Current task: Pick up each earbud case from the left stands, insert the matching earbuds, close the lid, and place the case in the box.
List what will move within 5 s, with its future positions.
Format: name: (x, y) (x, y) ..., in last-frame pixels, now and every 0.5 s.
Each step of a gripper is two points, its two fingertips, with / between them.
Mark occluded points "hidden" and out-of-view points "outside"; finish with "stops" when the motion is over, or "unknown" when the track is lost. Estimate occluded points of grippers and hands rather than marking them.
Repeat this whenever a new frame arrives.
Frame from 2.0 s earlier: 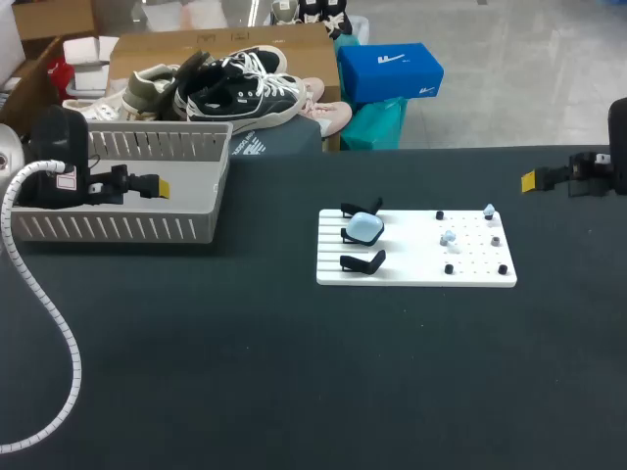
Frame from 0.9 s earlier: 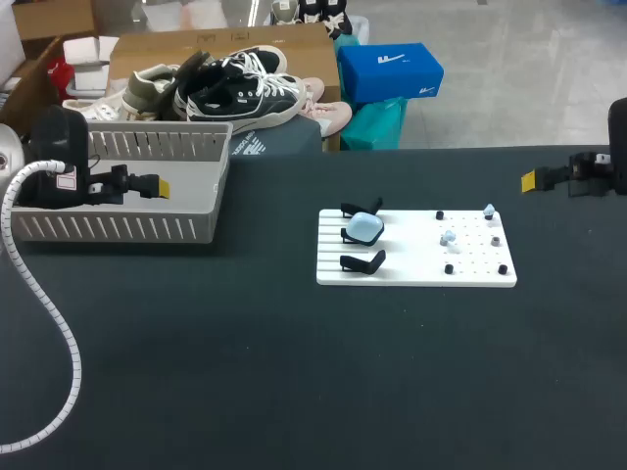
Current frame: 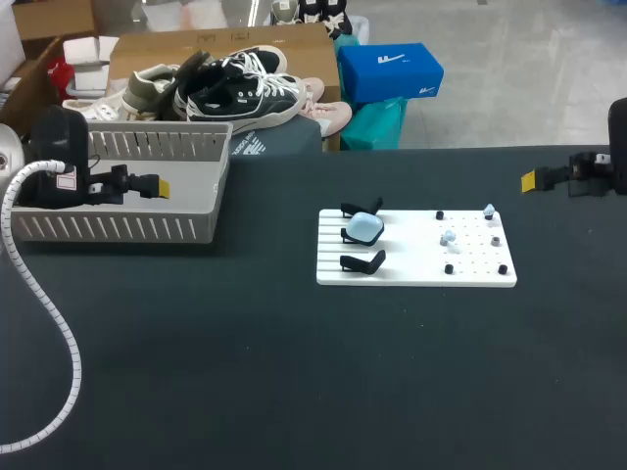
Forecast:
robot's left gripper: (121, 198)/(165, 192) (144, 177)/(183, 185) (211, 158)/(234, 186) (258, 163)/(263, 201) (295, 178)/(292, 217) (313, 193)/(315, 224) (329, 208)/(330, 226) (341, 208)/(342, 235) (349, 211)/(349, 237) (354, 216)/(355, 237) (356, 220)/(357, 237)

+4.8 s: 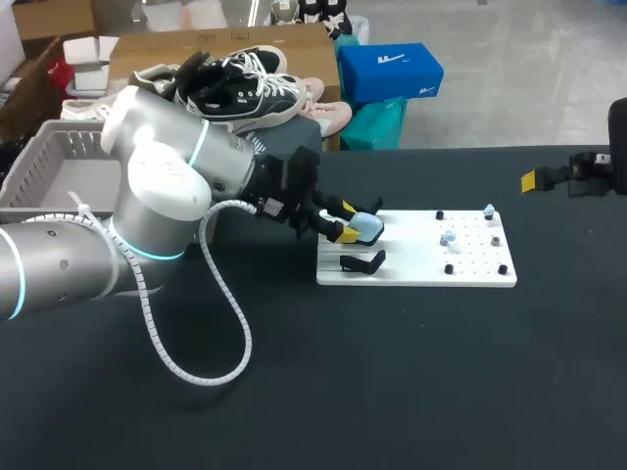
light blue earbud case: (364, 227) (364, 227) (364, 224) (364, 210) (377, 219) (388, 228) (391, 228) (394, 229) (397, 230) (396, 231) (393, 232)
robot's left gripper: (356, 219)/(356, 236) (357, 219)/(357, 236) (357, 224)/(357, 234) (353, 205)/(353, 216) (371, 216)/(370, 228) (382, 227)/(383, 240) (383, 227)/(383, 240) (383, 227)/(383, 240) (390, 230)/(391, 244) (393, 228)/(393, 241) (387, 230)/(388, 244)
robot's right gripper: (526, 185)/(569, 189) (526, 185)/(569, 189) (526, 185)/(569, 189) (526, 185)/(569, 189) (526, 185)/(569, 189) (526, 185)/(569, 189) (526, 185)/(569, 189) (526, 185)/(569, 189) (519, 195)/(561, 195) (485, 236)/(525, 220) (443, 244)/(484, 224)

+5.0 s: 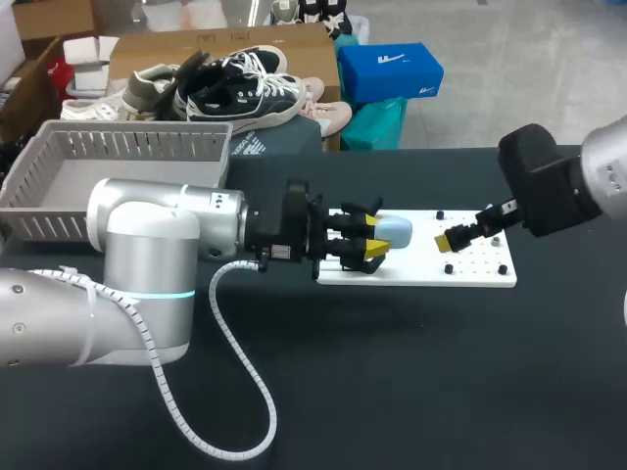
robot's right gripper: (443, 244)/(484, 224) (419, 248)/(461, 228) (406, 248)/(449, 227) (401, 245)/(445, 224) (399, 241)/(443, 222) (397, 238)/(442, 219) (398, 220)/(443, 201) (445, 190)/(494, 169) (483, 210)/(535, 180) (474, 213)/(520, 188) (481, 214)/(506, 201)

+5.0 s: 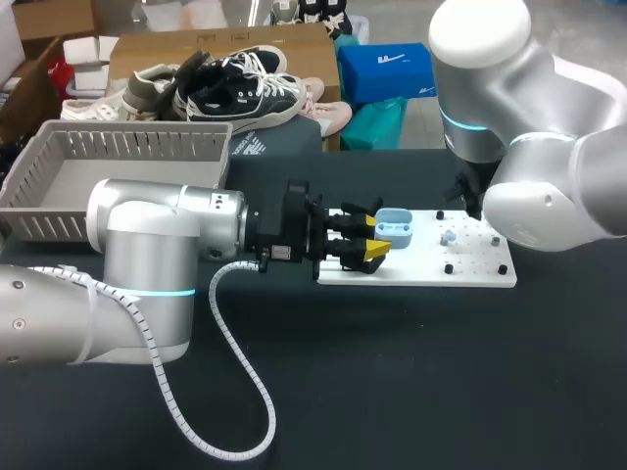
light blue earbud: hidden hidden hidden hidden hidden hidden hidden (445, 196) (440, 203) (439, 204) (432, 207)
robot's right gripper: (481, 214)/(506, 201) (482, 214)/(505, 203) (483, 214)/(505, 204) (484, 215)/(502, 208) (489, 214)/(497, 210) (487, 194)/(495, 190) (469, 182)/(478, 177) (444, 203)/(454, 198) (436, 207)/(446, 202) (443, 212)/(453, 208) (427, 210)/(438, 208)

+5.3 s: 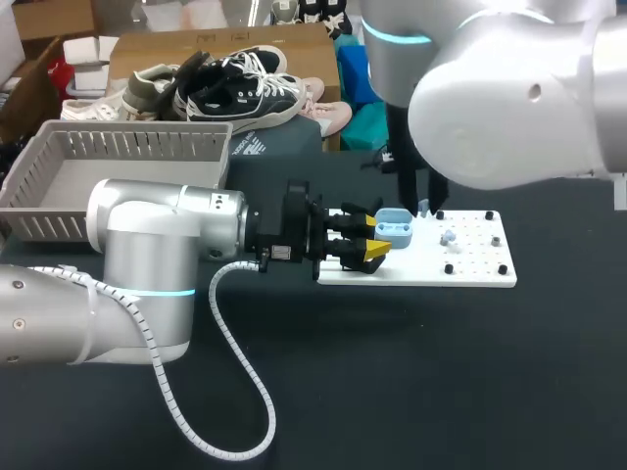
light blue earbud: (423, 208) (428, 215) (425, 209) (410, 208) (404, 214) (401, 218) (401, 218) (402, 220) (403, 225) stops
robot's right gripper: (420, 211)/(431, 210) (425, 219)/(436, 218) (420, 210)/(430, 212) (408, 205)/(418, 206) (400, 216)/(411, 218) (400, 221)/(410, 223) (398, 221)/(408, 222) (401, 221)/(411, 222) (400, 226)/(410, 227) (393, 212)/(421, 218) (446, 203)/(485, 214)

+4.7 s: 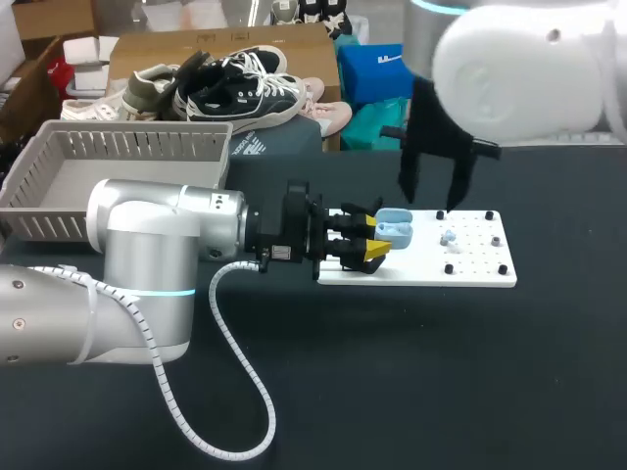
light blue earbud case: (394, 229) (394, 229) (387, 231) (375, 234) stops
light blue earbud: (404, 228) (404, 228) (397, 231) (385, 235) stops
light blue earbud: (449, 237) (449, 237) (449, 237) (449, 237) (449, 237) (449, 237) (449, 237) (450, 234) (452, 230) (454, 227) (428, 222)
robot's left gripper: (388, 231)/(388, 244) (388, 231)/(388, 244) (383, 230)/(384, 244) (370, 236)/(370, 250) stops
robot's right gripper: (415, 201)/(446, 208) (454, 204)/(503, 220) (446, 217)/(495, 238) (438, 234)/(475, 248) (433, 230)/(461, 244) (441, 235)/(462, 247) (442, 236)/(460, 247) (444, 237)/(457, 244) (446, 238)/(454, 242) (450, 229)/(459, 233) (461, 221)/(471, 223)

